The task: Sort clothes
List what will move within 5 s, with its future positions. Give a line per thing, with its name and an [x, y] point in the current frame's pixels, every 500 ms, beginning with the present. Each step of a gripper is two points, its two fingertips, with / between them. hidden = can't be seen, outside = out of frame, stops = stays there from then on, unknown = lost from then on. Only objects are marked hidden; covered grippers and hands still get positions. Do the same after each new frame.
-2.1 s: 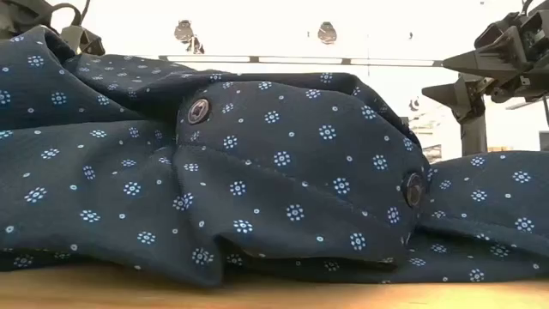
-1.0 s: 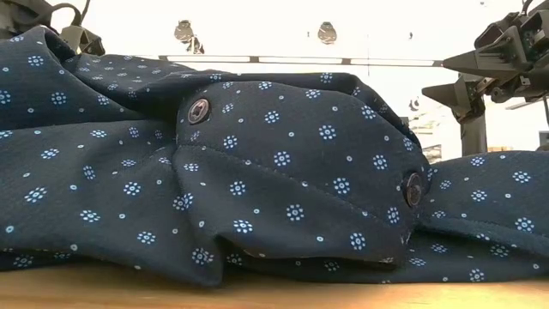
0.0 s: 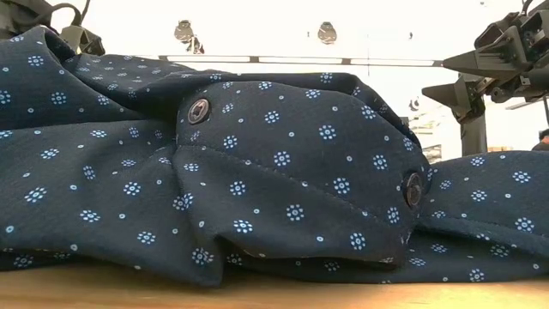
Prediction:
robot's left gripper: [150, 92]/[149, 90] [150, 92]/[149, 90] [150, 92]/[149, 90] [150, 92]/[149, 90] [151, 87]/[151, 85] [151, 47]/[150, 44] outside outside [50, 33]/[46, 30] [73, 70]/[44, 54] [74, 88]/[37, 75]
robot's right gripper: [441, 67]/[421, 92] [441, 68]/[421, 92] [441, 68]/[421, 92] [441, 63]/[420, 85] [441, 60]/[421, 85] [432, 44]/[418, 79] outside/[427, 26] outside outside/[343, 5] outside/[319, 5] outside/[317, 12]

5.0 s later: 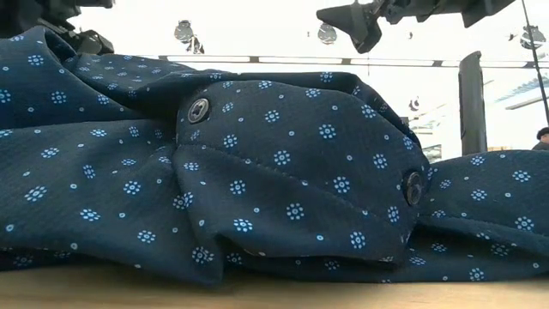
robot's left gripper: [74, 88]/[37, 75] [87, 88]/[49, 78] [42, 94]/outside [24, 116]/outside outside [26, 116]/outside [47, 103]/outside [90, 114]/[56, 108] [131, 107]/[103, 105] [135, 138]/[110, 141] [127, 157]/[106, 162]
robot's right gripper: outside/[317, 12] outside/[318, 15] outside/[319, 19] outside/[319, 20] outside/[319, 20] outside/[319, 20] outside/[319, 25] [336, 1]/[320, 33] [338, 10]/[323, 41] [346, 31]/[330, 60] [349, 38]/[334, 67]

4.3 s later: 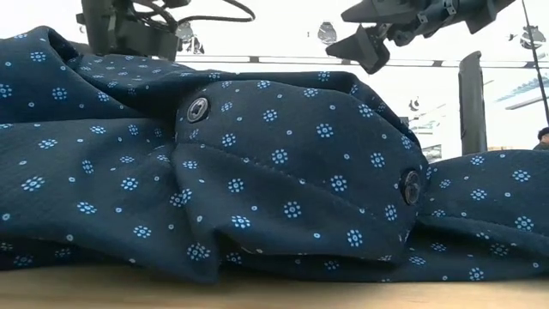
mint green shorts: hidden hidden hidden [204, 82] [231, 66] [245, 47] [236, 45] [233, 45] [233, 41] [246, 41] [255, 44]
navy patterned button shirt: [243, 172] [243, 172] [243, 172] [241, 168] [241, 163] [245, 167] [246, 169] [248, 172] [250, 175] [252, 179] [253, 182]
robot's left gripper: [138, 122]/[113, 124] [121, 158]/[96, 163] [140, 161]/[138, 161] [181, 71]/[181, 71] outside outside outside outside outside outside outside
robot's right gripper: [341, 20]/[326, 51] [349, 38]/[333, 66] [349, 37]/[334, 67] [349, 36]/[334, 68] [356, 19]/[339, 54] outside/[324, 2] [309, 3]/outside [257, 28]/outside outside outside outside

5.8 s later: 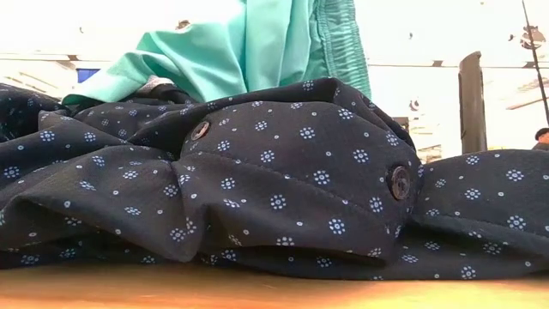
mint green shorts: [257, 47] [256, 47] [228, 42] [200, 44] [184, 47] [170, 46] [156, 45] [151, 44] [153, 43] [154, 41] [199, 37]
robot's right gripper: outside outside outside outside/[349, 11] [314, 86]/[319, 91] [282, 75]/[281, 84] [279, 42]/[274, 54] [273, 18]/[269, 32] [236, 89]/[241, 86] [247, 55]/[248, 56] outside

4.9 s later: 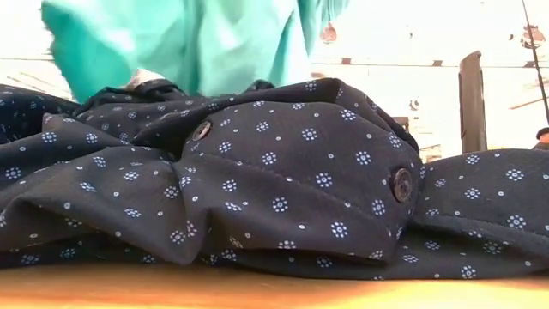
mint green shorts: [193, 36] [241, 41] [305, 60] [333, 74] [338, 75] [328, 65] [303, 56] [287, 53] [287, 43] [284, 37] [276, 33]
robot's right gripper: outside outside outside [486, 5]/[486, 5] [509, 3]/[509, 3] outside outside outside outside outside outside

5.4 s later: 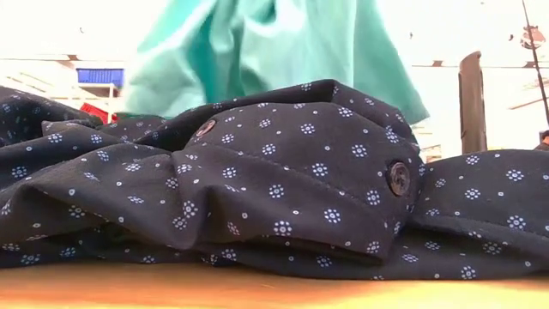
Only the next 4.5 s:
mint green shorts: [270, 30] [253, 17] [247, 13] [264, 44] [273, 73] hidden hidden hidden hidden hidden
robot's left gripper: outside outside outside outside [306, 30]/[308, 26] [261, 78]/[264, 76] [270, 109]/[272, 108] [261, 114]/[271, 110] [260, 50]/[270, 38] outside

